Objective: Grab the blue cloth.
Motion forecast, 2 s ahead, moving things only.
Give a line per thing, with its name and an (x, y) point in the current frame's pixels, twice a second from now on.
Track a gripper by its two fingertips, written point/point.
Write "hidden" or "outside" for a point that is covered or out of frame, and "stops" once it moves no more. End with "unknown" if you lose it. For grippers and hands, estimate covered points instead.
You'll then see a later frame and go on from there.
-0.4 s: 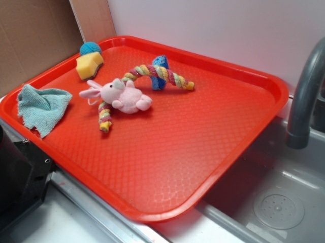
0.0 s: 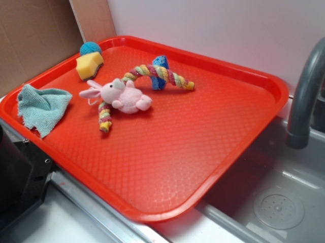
robot's right gripper: outside (24, 33)/(36, 44) (26, 71)/(34, 88) (41, 96)/(45, 114) (39, 105)/(42, 115)

